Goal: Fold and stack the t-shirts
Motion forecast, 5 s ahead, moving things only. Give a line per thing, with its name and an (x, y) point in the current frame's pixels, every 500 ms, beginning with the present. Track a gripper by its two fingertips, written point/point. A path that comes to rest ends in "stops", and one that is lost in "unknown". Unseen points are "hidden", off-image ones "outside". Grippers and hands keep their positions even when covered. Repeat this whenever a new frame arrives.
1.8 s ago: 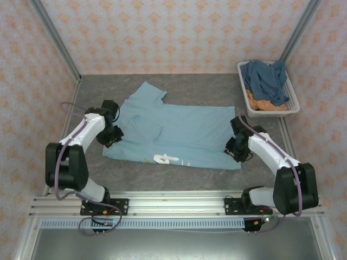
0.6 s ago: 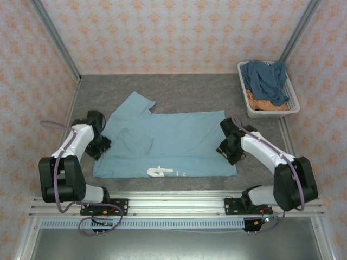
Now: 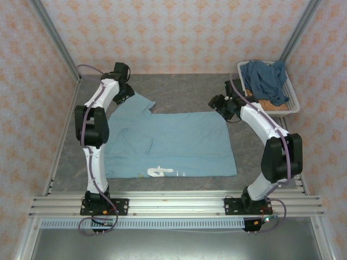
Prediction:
light blue printed t-shirt: (162, 142) (162, 142) (162, 142) (162, 142) (162, 142) (162, 142) (162, 143) (164, 145) (165, 155) stops
robot's left gripper: (120, 100)/(128, 95) (125, 90)/(133, 86) (129, 94)/(137, 91) (131, 95)/(131, 95) (135, 95)/(135, 95) (136, 94)/(136, 94) (133, 93)/(134, 93) (123, 108)/(123, 108) (107, 140)/(107, 140) (105, 159)/(105, 159) (107, 167)/(107, 167)
robot's right gripper: (212, 105)/(220, 112) (210, 107)/(218, 113) (211, 108)/(218, 114) (214, 106)/(222, 112) (218, 106)/(225, 111) (221, 110)/(225, 114) (224, 112)/(224, 112) (227, 110)/(227, 110) (230, 135)/(230, 135) (232, 140)/(232, 140) (231, 145)/(236, 148)

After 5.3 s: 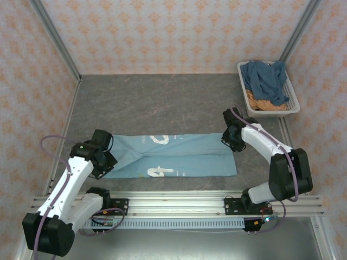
robot's left gripper: (108, 169)/(108, 169) (109, 171)/(109, 171) (117, 166)/(117, 166) (124, 165)/(124, 165) (111, 163)/(111, 163) (104, 163)/(104, 162) (96, 156)/(106, 151) (107, 172)/(115, 165) (109, 185)/(113, 173) (108, 175)/(108, 175) (105, 162)/(105, 162)
robot's right gripper: (229, 144)/(232, 146) (229, 154)/(230, 155) (230, 151)/(233, 153) (230, 149)/(234, 152) (229, 149)/(234, 152) (228, 152)/(232, 155) (228, 146)/(233, 149) (219, 142)/(223, 144) stops

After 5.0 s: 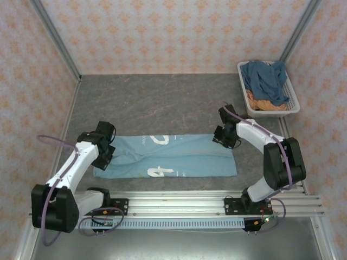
light blue printed t-shirt: (165, 156) (165, 156) (166, 154) (171, 147) (177, 138) (184, 126) stops
robot's left gripper: (105, 162)/(105, 162) (103, 167)/(103, 167) (97, 160)/(103, 151) (118, 166)/(120, 162) (139, 115)/(142, 112) (166, 86)/(168, 81) (156, 86)/(162, 79) (151, 172)/(160, 168) (160, 174)/(167, 170) stops
robot's right gripper: (216, 142)/(220, 144) (216, 141)/(220, 144) (215, 138)/(219, 140) (213, 141)/(216, 143) (222, 147)/(225, 149) (195, 154)/(198, 158) (202, 142)/(206, 149) (210, 157)/(218, 161) (208, 164)/(216, 167) (208, 167)/(214, 170) (205, 169)/(205, 169)

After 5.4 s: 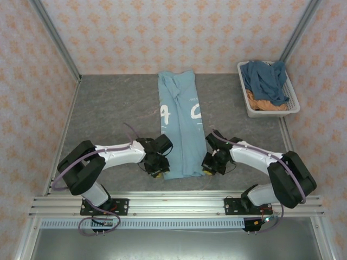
light blue printed t-shirt: (182, 126) (182, 132) (181, 134) (180, 124) (179, 114) (179, 113) (179, 113) (179, 113) (179, 108) (177, 95) (174, 123)
robot's left gripper: (162, 175)/(167, 173) (167, 182)/(167, 182) (162, 180)/(162, 180) (163, 142)/(163, 142) (160, 117)/(160, 117) (157, 114)/(163, 108) (153, 139)/(160, 132) (158, 150)/(163, 143) (167, 128)/(167, 128) (157, 104)/(157, 104) (150, 164)/(150, 164)
robot's right gripper: (206, 172)/(206, 172) (207, 179)/(207, 179) (206, 176)/(206, 176) (203, 143)/(203, 143) (199, 114)/(199, 114) (194, 108)/(200, 111) (202, 128)/(210, 133) (197, 139)/(203, 144) (198, 132)/(198, 132) (197, 107)/(197, 107) (196, 162)/(196, 162)

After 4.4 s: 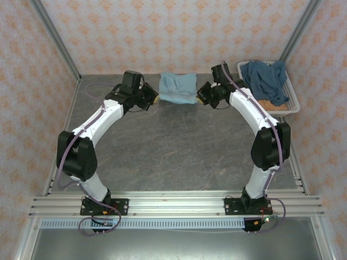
light blue printed t-shirt: (178, 89) (175, 122) (173, 129) (172, 137) (172, 139) (172, 133) (172, 132) (172, 132) (153, 122) (119, 100) (106, 89)
robot's left gripper: (158, 96)/(158, 96) (152, 158)/(152, 158) (148, 161)/(148, 161) (146, 143)/(146, 143) (146, 125)/(146, 125) (145, 118)/(151, 111) (166, 156)/(171, 145) (176, 151)/(178, 144) (154, 135)/(154, 135) (111, 112)/(111, 112) (106, 100)/(106, 100)
robot's right gripper: (198, 99)/(198, 99) (196, 155)/(196, 155) (197, 161)/(197, 161) (195, 143)/(195, 143) (192, 122)/(192, 122) (186, 109)/(194, 116) (203, 122)/(209, 131) (205, 127)/(209, 136) (203, 128)/(208, 136) (200, 125)/(205, 134) (197, 118)/(202, 126)

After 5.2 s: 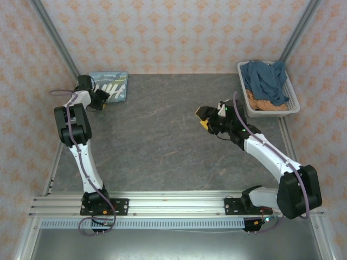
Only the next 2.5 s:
robot's left gripper: (104, 104)/(107, 98) (93, 102)/(105, 87) (84, 142)/(103, 131) (93, 134)/(112, 128) (96, 129)/(115, 124) (101, 122)/(119, 119)
robot's right gripper: (196, 113)/(201, 121) (203, 95)/(215, 107) (233, 124)/(253, 131) (236, 122)/(255, 128) (239, 122)/(257, 128) (237, 119)/(255, 124)

